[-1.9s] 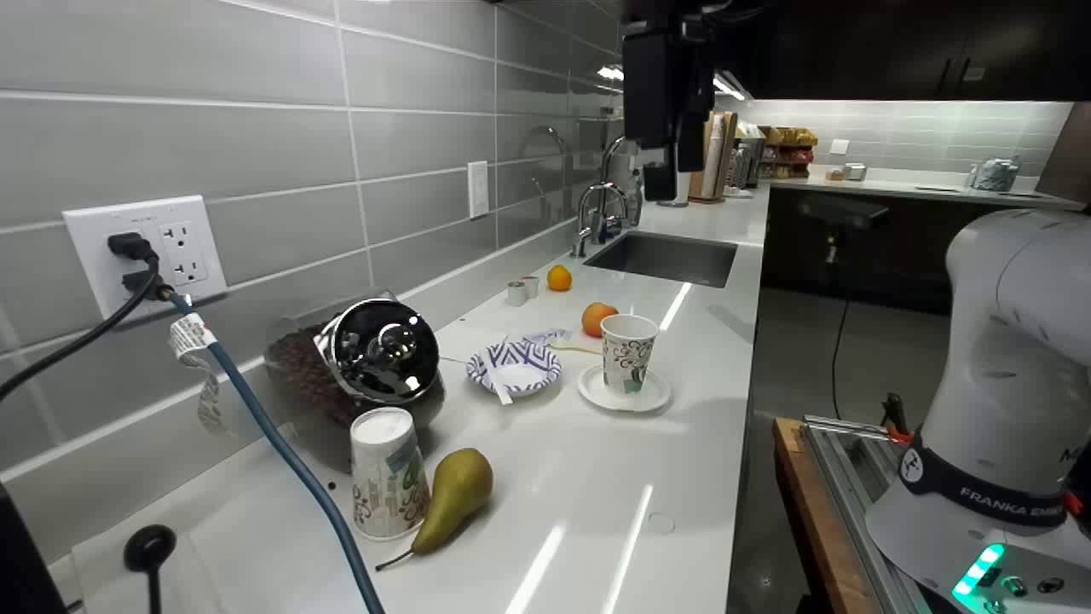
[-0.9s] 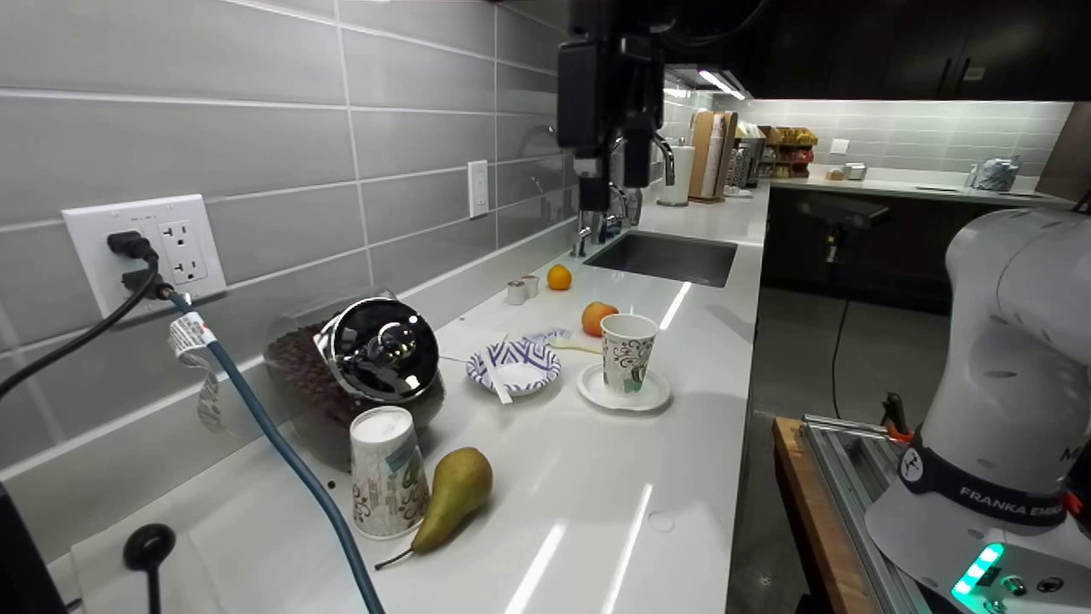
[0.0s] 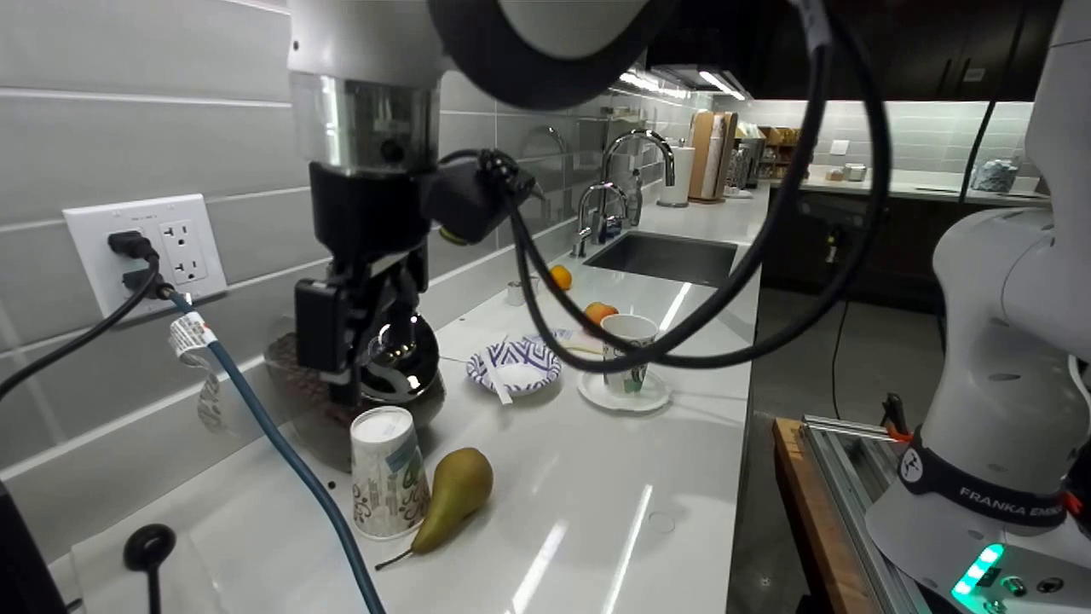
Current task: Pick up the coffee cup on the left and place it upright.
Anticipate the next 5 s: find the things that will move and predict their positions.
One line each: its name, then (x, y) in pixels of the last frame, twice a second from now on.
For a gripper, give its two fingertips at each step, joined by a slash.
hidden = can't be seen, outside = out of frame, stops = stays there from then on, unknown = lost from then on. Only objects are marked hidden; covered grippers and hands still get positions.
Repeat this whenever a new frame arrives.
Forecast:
patterned paper coffee cup: (387, 474) (387, 474) (385, 475) (382, 475) (380, 474) (381, 472) (381, 469) (395, 454) (433, 413) (551, 365) (596, 358)
gripper: (399, 343)/(349, 398) (369, 378)/(313, 437) (390, 390)/(335, 447) (393, 430)/(353, 475) (363, 435)/(338, 466) (360, 444)/(345, 465) (351, 455)/(350, 457) (357, 427)/(355, 429) (410, 386)/(409, 388) (526, 346)/(525, 348) (577, 345)/(576, 347)

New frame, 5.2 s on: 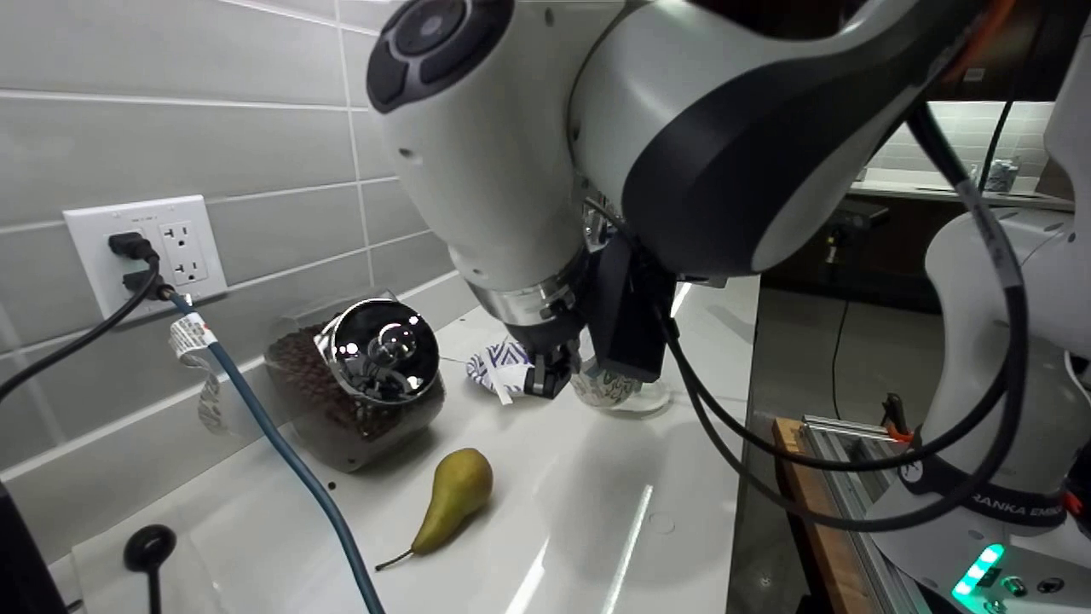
patterned paper coffee cup: (600, 363) (607, 381) (615, 399) (615, 413) (591, 414) (566, 414) (551, 413) stops
gripper: (568, 362)/(567, 364) (567, 401)/(566, 402) (585, 419)/(585, 420) (578, 416)/(577, 419) (555, 411)/(542, 445) (525, 409)/(477, 468) (523, 381)/(481, 414) (533, 345)/(514, 349) (550, 335)/(540, 325) (576, 339)/(571, 336) (578, 336)/(586, 334)

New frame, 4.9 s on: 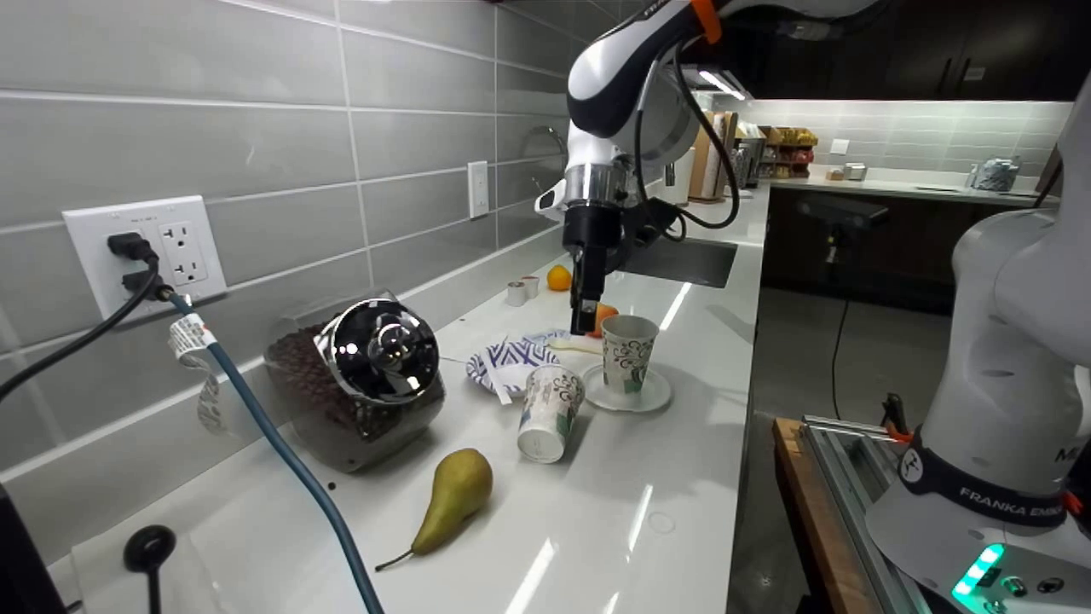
patterned paper coffee cup: (551, 413) (551, 413) (551, 413) (549, 412) (545, 405) (544, 396) (547, 381) (561, 366) (574, 367) (582, 380) (587, 395)
gripper: (580, 335)/(587, 333) (559, 352)/(568, 353) (552, 372)/(560, 373) (558, 384)/(564, 384) (556, 382)/(557, 382) (552, 375)/(553, 375) (553, 360)/(554, 361) (561, 354)/(561, 356) (576, 352)/(576, 356) (577, 373)/(577, 376) (572, 364)/(571, 387)

